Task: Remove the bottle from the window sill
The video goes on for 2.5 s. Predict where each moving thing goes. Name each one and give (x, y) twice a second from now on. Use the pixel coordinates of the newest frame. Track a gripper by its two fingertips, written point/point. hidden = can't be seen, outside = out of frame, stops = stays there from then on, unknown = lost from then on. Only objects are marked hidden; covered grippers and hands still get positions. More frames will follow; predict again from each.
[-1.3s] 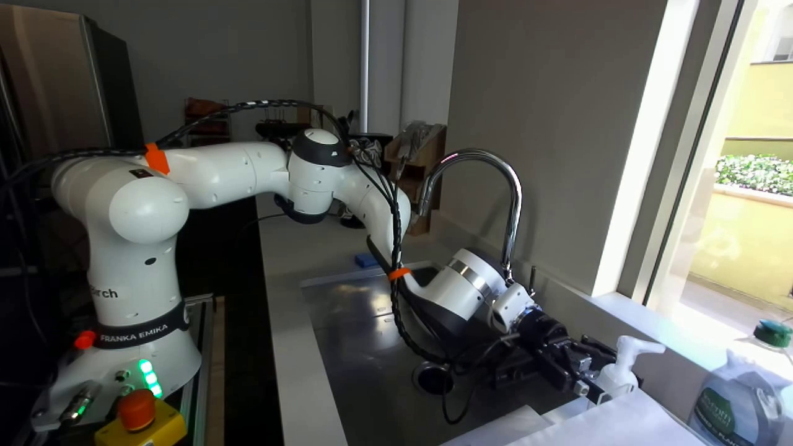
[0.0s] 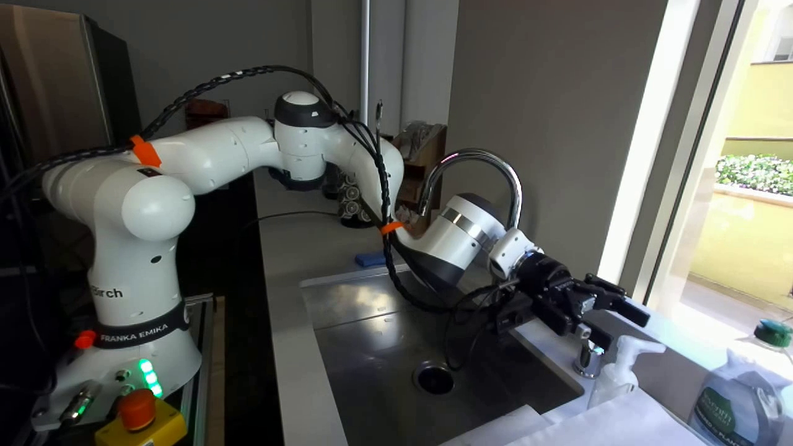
gripper: (611, 344)/(644, 324) (607, 315)/(642, 286) (590, 294)/(638, 258) (588, 280)/(633, 239) (580, 282)/(633, 244) (557, 264)/(627, 235)

